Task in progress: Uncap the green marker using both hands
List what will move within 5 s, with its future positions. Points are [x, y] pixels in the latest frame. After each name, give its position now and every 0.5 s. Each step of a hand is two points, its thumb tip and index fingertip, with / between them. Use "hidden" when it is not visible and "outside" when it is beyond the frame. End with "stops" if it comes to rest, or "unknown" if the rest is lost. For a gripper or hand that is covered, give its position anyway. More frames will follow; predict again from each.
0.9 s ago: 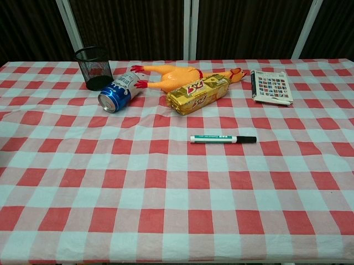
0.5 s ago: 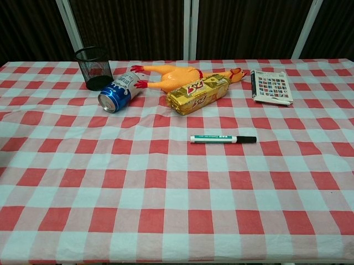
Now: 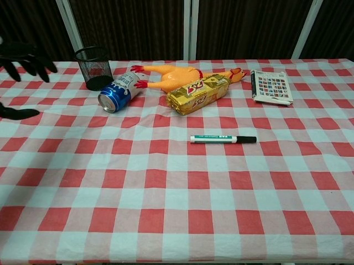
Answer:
green and white marker: [217, 139] [217, 139] [217, 139] [217, 139] [217, 139] [216, 139] [217, 138] [221, 132] [228, 116] [232, 112] [233, 112]
black marker cap: [247, 140] [247, 140] [247, 140] [247, 140] [247, 140] [246, 139] [247, 139] [252, 131] [259, 113] [265, 109] [266, 109]
left robot hand: [39, 113]/[56, 71] [155, 123]/[167, 97] [204, 142]/[212, 122] [208, 146]/[213, 129] [206, 145]/[211, 131] [201, 144]/[206, 134] [199, 144]/[204, 136] [204, 138]/[208, 129] [212, 123]/[213, 114] [215, 119]/[217, 109] [216, 119]/[217, 109]
right robot hand: outside outside outside outside outside outside outside outside [339, 105]/[320, 67] [280, 112]/[262, 88] [268, 117]/[254, 98]

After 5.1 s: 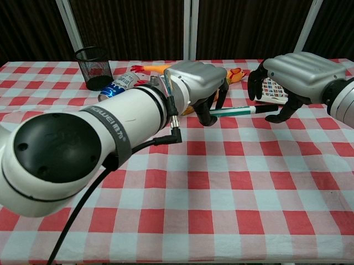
green and white marker: [233, 112] [232, 113] [233, 113] [231, 115] [226, 115] [208, 121] [196, 124] [190, 128] [186, 132] [182, 135] [181, 135]
black marker cap: [267, 109] [265, 109] [267, 110] [268, 109] [274, 112] [280, 119] [278, 127] [264, 132] [254, 127] stops
left robot hand: [216, 119]/[217, 109] [214, 119]/[216, 110] [215, 119]/[217, 110] [213, 122]/[215, 113] [207, 122]/[209, 112] [189, 128]/[192, 118] [177, 131]/[181, 122] [172, 134]/[175, 125] [168, 138]/[173, 127] [148, 126]/[158, 106] [73, 109]/[84, 77]
right robot hand: [266, 118]/[252, 99] [265, 116]/[255, 103] [264, 118]/[257, 107] [265, 117]/[259, 109] [271, 118]/[265, 111] [278, 125]/[273, 118] [278, 134]/[273, 125] [291, 129]/[280, 109] [325, 103]/[312, 71] [351, 98]/[340, 62] outside

